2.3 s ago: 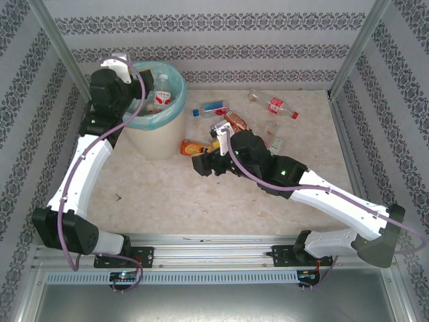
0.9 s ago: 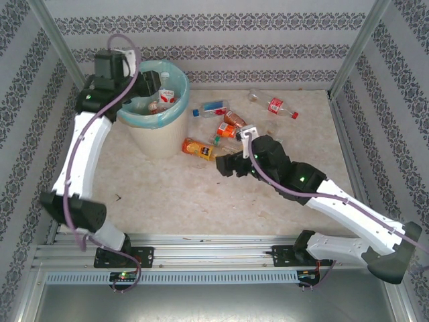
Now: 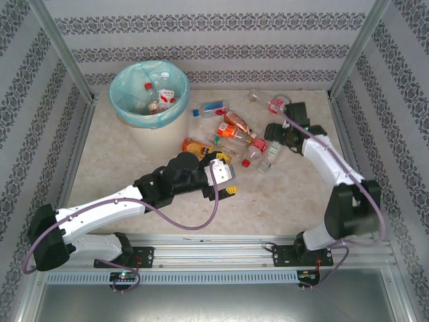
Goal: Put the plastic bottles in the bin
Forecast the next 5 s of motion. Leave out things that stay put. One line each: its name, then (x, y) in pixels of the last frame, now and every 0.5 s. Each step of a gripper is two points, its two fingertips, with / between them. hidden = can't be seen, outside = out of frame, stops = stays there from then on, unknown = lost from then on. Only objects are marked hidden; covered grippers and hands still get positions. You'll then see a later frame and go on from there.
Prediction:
clear cola bottle with red label: (271, 104) (271, 104) (271, 103) (271, 103) (271, 103) (271, 103) (267, 104) (268, 103) (257, 120) (243, 142) (228, 164)
robot's left gripper: (228, 161)/(236, 186) (231, 158)/(243, 178) (226, 161)/(240, 179) (223, 159)/(238, 176) (223, 159)/(238, 176) (223, 159)/(238, 177) (222, 159)/(237, 177) (219, 158)/(234, 175) (212, 149)/(228, 168) (218, 122)/(234, 145) (228, 149)/(238, 172)
robot's right gripper: (270, 134)/(288, 138) (292, 110)/(302, 120) (288, 108)/(296, 120) (292, 108)/(296, 120) (292, 107)/(294, 117) (293, 106)/(294, 117) (290, 110)/(290, 117) (292, 109)/(293, 115) (302, 95)/(302, 100) (283, 103)/(287, 106) (258, 143)/(264, 142)

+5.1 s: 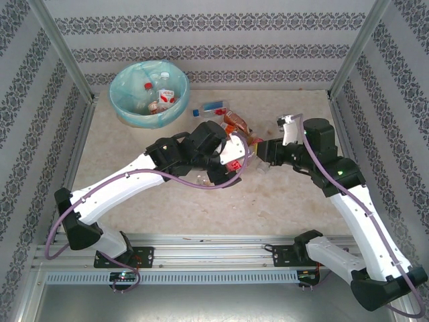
clear cola bottle with red label: (225, 168) (218, 174) (214, 156) (169, 103) (135, 66) (142, 88) (143, 90) (143, 96) (143, 102) stops
robot's left gripper: (228, 151)/(238, 175) (231, 161)/(237, 178) (223, 140)/(231, 154) (132, 37)/(151, 41) (125, 47)/(139, 47) (118, 45)/(140, 44) (130, 38)/(146, 38) (148, 69)/(160, 70) (142, 75)/(153, 75) (138, 68)/(149, 67) (141, 85)/(148, 84)
robot's right gripper: (255, 146)/(261, 145) (245, 154)/(250, 152) (261, 144)/(284, 138) (271, 134)/(295, 131) (272, 136)/(296, 133) (271, 139)/(295, 136) (265, 140)/(289, 138) (260, 140)/(283, 138) (255, 140)/(278, 137) (255, 139)/(277, 137) (259, 143)/(280, 140)

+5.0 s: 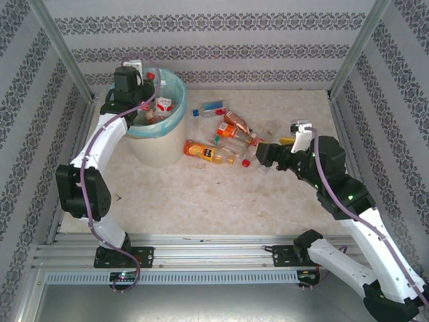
robot's left gripper: (141, 84)/(148, 84) (136, 92)/(142, 91) (133, 87)/(144, 85) (147, 81)/(162, 83) (189, 137)/(201, 154) (186, 133)/(200, 151) (180, 128)/(196, 146) (181, 128)/(197, 147) (180, 128)/(197, 147) (183, 129)/(198, 148) (205, 145)/(213, 167)
robot's right gripper: (259, 143)/(280, 140) (258, 146)/(278, 144) (256, 146)/(277, 144) (250, 149)/(272, 150) (246, 156)/(262, 158) (223, 161)/(238, 161) (220, 154)/(234, 159) (219, 155)/(232, 162) (220, 157)/(229, 162) (224, 155)/(228, 158) (231, 153)/(235, 155)

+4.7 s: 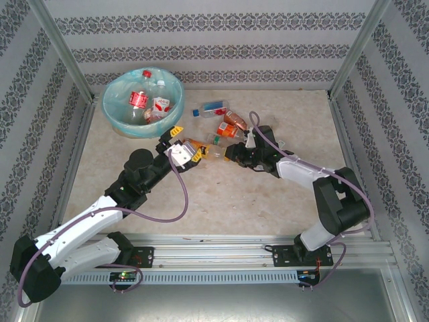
orange juice bottle: (204, 150) (212, 153) (219, 161) (224, 157) (229, 151) (154, 75) (143, 67) (152, 82) (161, 96) (164, 98) (165, 98)
robot's left gripper: (184, 130)/(199, 149) (215, 153)/(218, 178) (221, 149)/(223, 169) (228, 157)/(229, 168) (230, 141)/(234, 152) (142, 59)/(158, 63) (133, 62)/(145, 63) (149, 80)/(160, 80) (153, 94)/(171, 94) (156, 76)/(170, 76) (166, 70)/(177, 69)
robot's right gripper: (224, 154)/(229, 157) (237, 157)/(241, 159) (247, 167)/(251, 168) (247, 168)/(258, 171) (255, 153)/(269, 154) (258, 162)/(273, 165) (258, 163)/(274, 166) (258, 163)/(274, 166) (256, 162)/(272, 166) stops

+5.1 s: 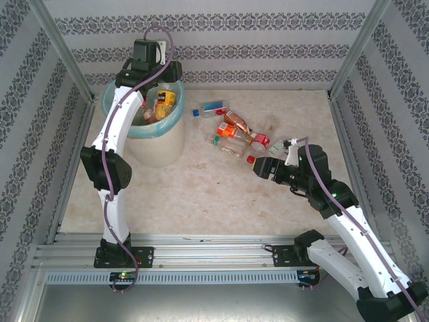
clear cola bottle with red label: (139, 100) (139, 100) (139, 100) (145, 101) (151, 103) (158, 104) (158, 103) (159, 103) (158, 103) stops
orange juice bottle: (165, 98) (166, 98) (166, 99) (163, 104) (159, 108) (156, 113) (152, 114) (149, 100) (148, 110) (144, 114) (143, 116)
white bin with blue liner: (148, 116) (148, 116) (148, 116) (153, 119) (158, 121) (163, 124) stops
robot's left gripper: (167, 69)/(177, 69) (167, 71)/(177, 71) (169, 70)/(175, 70) (152, 74)/(158, 74) (146, 95)/(151, 95) (153, 78)/(159, 79) (146, 83)/(151, 84) (140, 63)/(146, 64) (142, 79)/(148, 80) (134, 87)/(139, 88) (135, 100)/(144, 101)
robot's right gripper: (255, 163)/(270, 167) (254, 165)/(269, 169) (255, 165)/(270, 169) (254, 166)/(270, 170) (250, 165)/(265, 169) (245, 167)/(260, 170) (245, 164)/(260, 167) (240, 161)/(256, 164) (241, 160)/(257, 164) (241, 163)/(257, 167) (241, 165)/(257, 169)

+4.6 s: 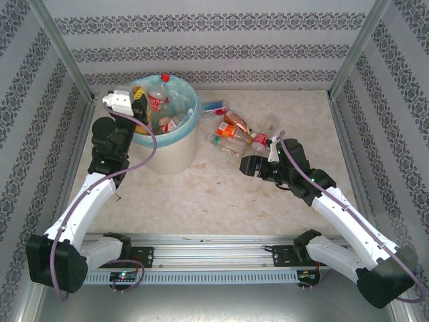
orange juice bottle: (143, 115) (143, 116) (142, 117) (141, 117) (143, 117) (146, 117) (149, 116) (152, 115) (153, 116) (153, 117) (155, 118)
robot's left gripper: (135, 89)/(140, 89) (136, 101)/(145, 102) (136, 102)/(142, 102) (140, 101)/(145, 101) (146, 93)/(150, 93) (145, 95)/(149, 95) (143, 105)/(147, 105) (149, 96)/(153, 96) (150, 97)/(163, 97) (146, 89)/(159, 89) (149, 95)/(154, 95)

